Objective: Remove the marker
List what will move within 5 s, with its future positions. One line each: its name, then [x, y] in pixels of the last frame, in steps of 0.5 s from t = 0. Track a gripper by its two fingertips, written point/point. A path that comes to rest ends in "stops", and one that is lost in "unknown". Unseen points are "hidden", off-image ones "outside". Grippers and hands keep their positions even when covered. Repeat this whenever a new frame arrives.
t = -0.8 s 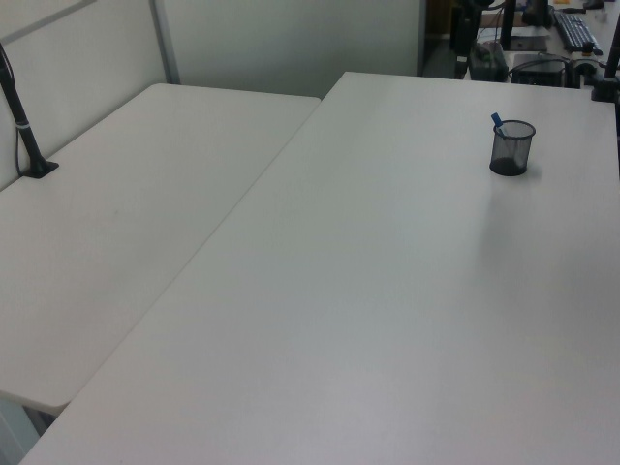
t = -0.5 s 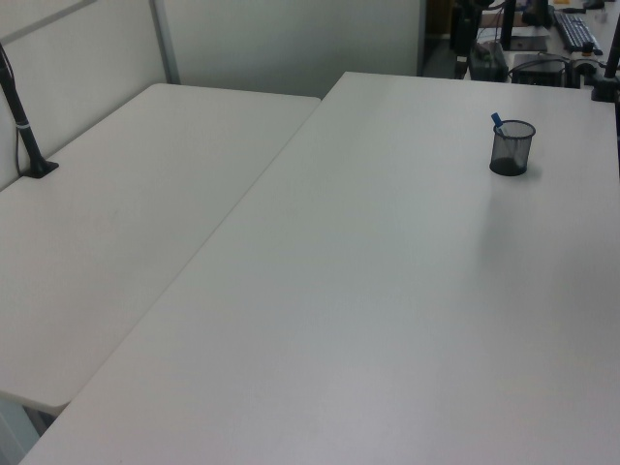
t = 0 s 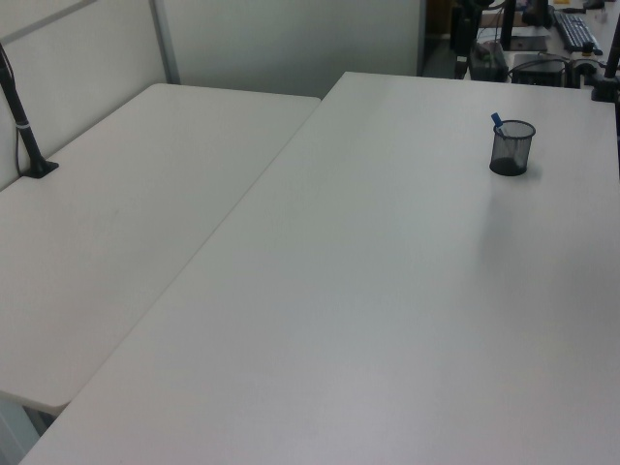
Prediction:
blue and white marker: [508, 140] [508, 140] [508, 140] [508, 140] [508, 140] [508, 140] [507, 135] [514, 83] [507, 78] [480, 141] [446, 202]
gripper: [469, 54]/[461, 74] [499, 41]/[502, 60] [519, 62]/[520, 80] [521, 91]/[518, 109] [506, 106]/[499, 118] [501, 117]/[497, 124] [499, 118]/[498, 121] [506, 55]/[504, 58] [495, 53]/[495, 55] [463, 121]/[462, 123] [429, 181]/[427, 184]

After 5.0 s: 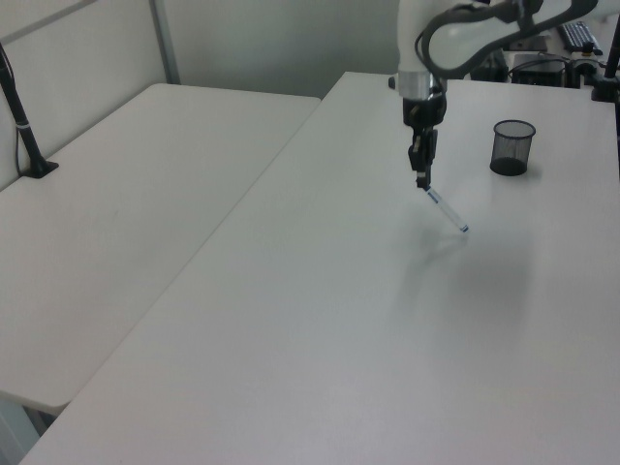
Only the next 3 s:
blue and white marker: [444, 205] [433, 225] stops
gripper: [427, 183]/[425, 186] [408, 214]/[406, 218] [406, 211]/[400, 222] [425, 140]/[410, 159] [481, 55]/[461, 70] [485, 48]/[469, 63] [473, 43]/[457, 59]

